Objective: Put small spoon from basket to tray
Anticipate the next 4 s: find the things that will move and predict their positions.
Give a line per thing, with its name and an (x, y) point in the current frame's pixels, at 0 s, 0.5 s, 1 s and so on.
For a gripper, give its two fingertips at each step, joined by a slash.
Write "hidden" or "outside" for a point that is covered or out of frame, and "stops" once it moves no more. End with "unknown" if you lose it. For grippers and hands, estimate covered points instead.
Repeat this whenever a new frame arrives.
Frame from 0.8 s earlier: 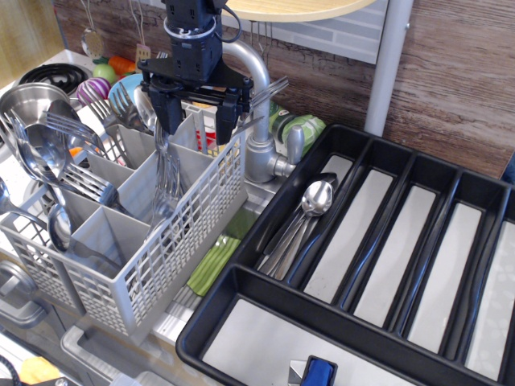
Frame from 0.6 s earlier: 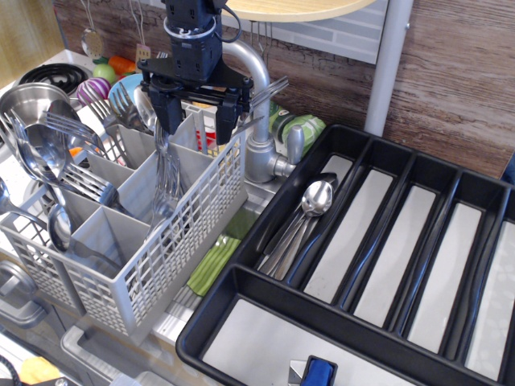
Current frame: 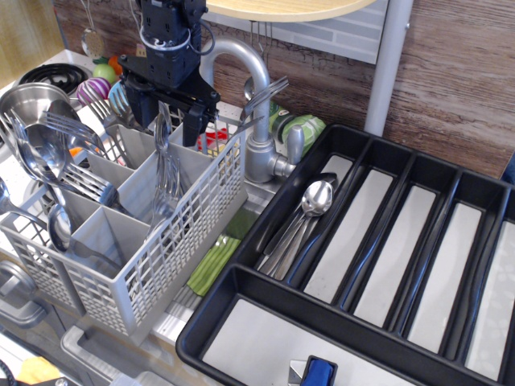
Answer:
small metal spoon: (159, 142) (159, 142) hidden hidden (240, 98) (271, 117) (300, 158) (282, 199) (276, 206)
black robot gripper: (144, 127)/(189, 146) (139, 125)/(179, 142) (146, 135)/(171, 146) (165, 121)/(177, 125) (211, 61)/(228, 64) (264, 56)/(280, 60) (292, 100)/(308, 104) (278, 145)/(292, 150) (274, 159)/(290, 168)

